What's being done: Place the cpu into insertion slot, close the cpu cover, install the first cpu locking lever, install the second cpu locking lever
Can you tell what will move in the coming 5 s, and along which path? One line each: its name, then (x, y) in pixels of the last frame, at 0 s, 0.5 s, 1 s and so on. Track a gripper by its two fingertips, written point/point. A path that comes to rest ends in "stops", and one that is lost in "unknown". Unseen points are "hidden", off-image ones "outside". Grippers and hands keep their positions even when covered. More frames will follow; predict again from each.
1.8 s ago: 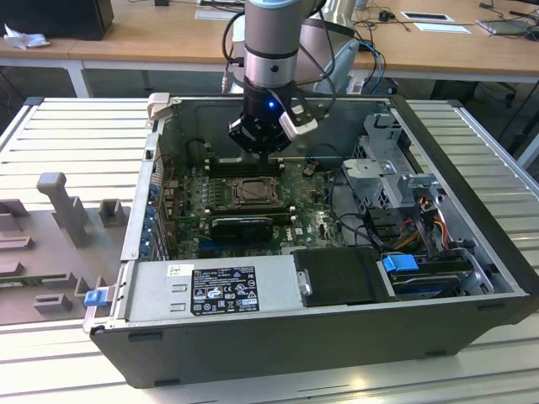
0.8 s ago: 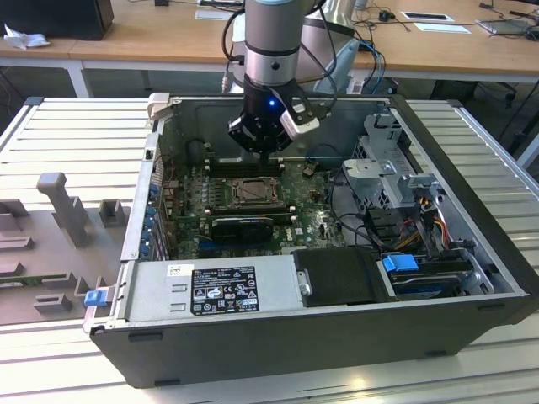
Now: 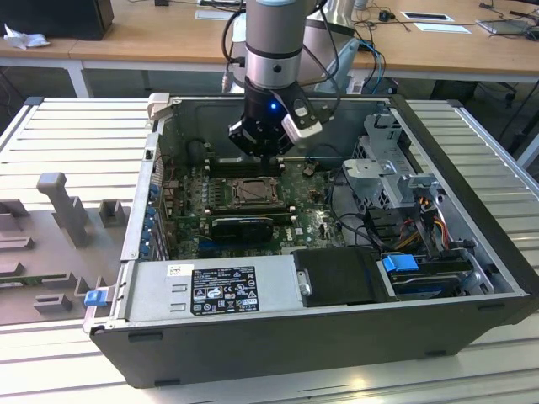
gripper: (264, 172)/(264, 172) (265, 177)/(265, 178) (266, 180)/(265, 180) (266, 185)/(266, 185) (267, 190)/(266, 190) (266, 193)/(266, 193) (267, 199)/(267, 199) (267, 199)/(267, 199) (262, 199)/(262, 199) (254, 199)/(254, 199) (240, 205)/(240, 205)

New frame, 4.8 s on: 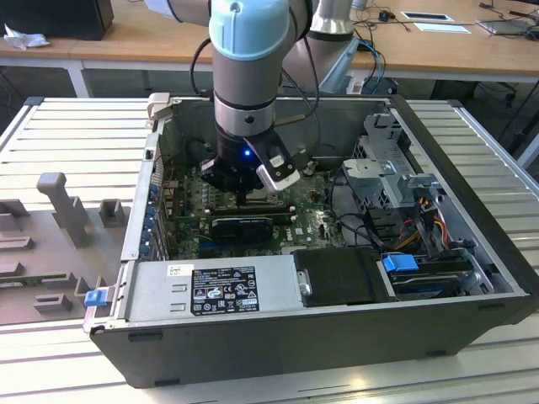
gripper: (244, 201)/(243, 201) (240, 206)/(240, 206) (236, 205)/(236, 205) (236, 206)/(235, 206) (235, 205)/(234, 205) (234, 205)/(234, 205) (234, 204)/(233, 204) (233, 204)/(232, 204) (233, 200)/(232, 200) stops

